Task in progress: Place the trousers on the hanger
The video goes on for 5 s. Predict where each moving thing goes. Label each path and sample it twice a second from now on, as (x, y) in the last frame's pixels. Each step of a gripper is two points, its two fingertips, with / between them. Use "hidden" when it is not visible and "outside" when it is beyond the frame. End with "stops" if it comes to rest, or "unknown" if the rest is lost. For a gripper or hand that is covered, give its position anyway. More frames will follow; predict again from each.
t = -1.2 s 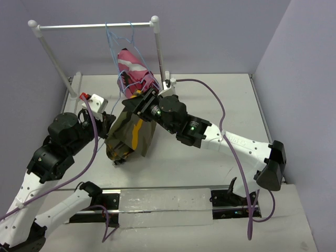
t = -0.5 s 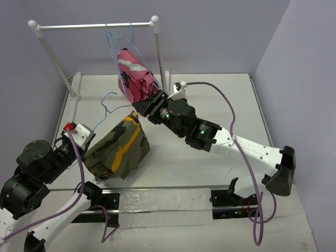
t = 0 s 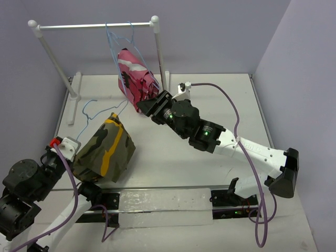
olive and orange camouflage trousers: (104, 151) (97, 148) (99, 137) (100, 122) (93, 105) (86, 87) (86, 81) (91, 83) (95, 85) stops
light blue wire hanger: (96, 129) (85, 126) (91, 110) (91, 92) (78, 73) (66, 53) (67, 50) (72, 55) (77, 59) (80, 60) (81, 60)
robot's left gripper: (78, 140)/(78, 140) (67, 139)/(67, 139) (78, 118)/(78, 118) (81, 98)/(81, 98) (71, 86)/(71, 86) (62, 60)/(62, 60) (64, 55)/(64, 55) (68, 56)/(68, 56) (73, 64)/(73, 64) (73, 65)/(73, 65) (64, 59)/(74, 60)
robot's right gripper: (138, 102)/(144, 107) (141, 105)/(147, 109) (156, 103)/(162, 107) (179, 101)/(184, 106) (188, 103)/(193, 108) (194, 104)/(199, 110) (198, 105)/(203, 110) (199, 105)/(204, 111) (199, 105)/(204, 111) stops

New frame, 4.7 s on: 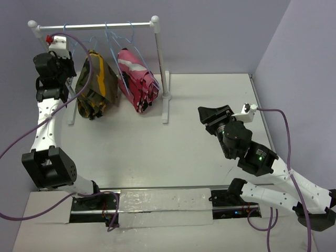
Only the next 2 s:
robot's left gripper: (68, 61)/(73, 61) (62, 61)/(77, 62) (78, 112)/(92, 117) (81, 144)/(95, 147) (81, 146)/(93, 149)
robot's right gripper: (200, 107)/(205, 113) (202, 107)/(208, 114) (212, 117)/(225, 124) (212, 132)/(229, 140) (211, 133)/(228, 140)

